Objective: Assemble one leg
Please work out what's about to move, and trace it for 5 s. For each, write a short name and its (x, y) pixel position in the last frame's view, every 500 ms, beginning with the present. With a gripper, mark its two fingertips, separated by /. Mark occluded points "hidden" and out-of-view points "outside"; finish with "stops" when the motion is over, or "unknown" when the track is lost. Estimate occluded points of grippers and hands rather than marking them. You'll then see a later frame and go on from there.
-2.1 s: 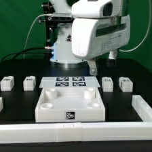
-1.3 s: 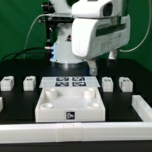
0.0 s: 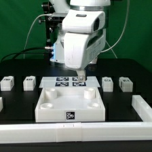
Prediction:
white square tabletop: (70, 104) (70, 104) (70, 104) (70, 104) (70, 104) (71, 104) (73, 104) (76, 106) (90, 109) (105, 112) (110, 113)
gripper: (83, 80)/(91, 71) (81, 86)/(83, 75) (80, 87)/(81, 77) (75, 91)/(72, 80) (72, 97)/(69, 85) (71, 95)/(70, 87) (70, 91)/(70, 90) (70, 92)/(70, 90) (85, 95)/(84, 94) (99, 99)/(99, 97) (103, 99)/(102, 97)

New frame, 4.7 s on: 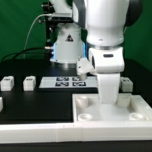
gripper: (102, 99)/(102, 97) (103, 100)/(102, 96) (103, 102)/(100, 90) (100, 84)/(99, 74) (99, 83)/(99, 73) (93, 83)/(105, 74) (98, 80)/(119, 76) (112, 79)/(133, 77) (121, 80)/(141, 77) (118, 79)/(138, 76) (119, 80)/(139, 78)

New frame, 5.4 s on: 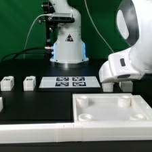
white table leg with tags: (126, 84) (126, 84) (125, 84) (124, 84) (124, 79) (124, 66) (125, 59) (127, 61) (125, 61) (127, 62) (127, 64)
gripper: (117, 83)/(137, 80) (116, 80)/(135, 78) (117, 80)/(133, 78) (121, 81)/(129, 80) (121, 78)/(130, 77) (121, 60)/(129, 59) (121, 55)/(130, 53) (121, 53)/(130, 52) (121, 56)/(131, 55) (120, 54)/(130, 52) (118, 58)/(128, 57)

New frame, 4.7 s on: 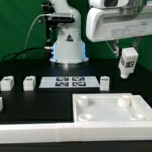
white table leg with tags: (128, 62) (127, 66) (128, 68) (132, 71) (132, 77) (137, 81) (136, 86) (136, 91) (140, 96) (140, 99) (140, 100)
gripper: (120, 55)/(130, 53) (118, 58)/(128, 57) (117, 61)/(127, 59) (123, 64)/(134, 62) (121, 67)/(132, 66) (125, 72)/(137, 70) (124, 79)/(135, 76) (123, 83)/(135, 80) (128, 87)/(139, 84) (128, 90)/(140, 87) (128, 92)/(139, 89)

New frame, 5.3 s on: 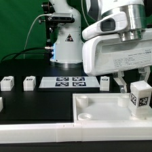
white table leg with tags: (140, 100) (138, 101) (136, 101) (136, 101) (136, 101) (136, 101) (136, 101) (136, 101) (137, 100) stops
gripper: (128, 92)/(140, 89) (127, 93)/(138, 90) (120, 94)/(144, 89) (119, 89)/(144, 84) (120, 88)/(145, 82) (121, 88)/(145, 80) (120, 90)/(145, 82) (123, 96)/(148, 88) (128, 96)/(143, 91) (129, 95)/(142, 92) (131, 93)/(146, 94)

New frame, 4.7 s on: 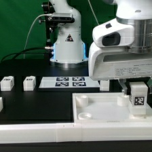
gripper: (130, 94)/(144, 93) (133, 92)/(147, 95) (138, 91)/(148, 97) (132, 89)/outside (127, 93)/outside (125, 99)/(149, 91) (128, 98)/(146, 92) (132, 96)/(143, 93) (131, 94)/(145, 96) (133, 93)/(144, 98) (131, 91)/(148, 100)

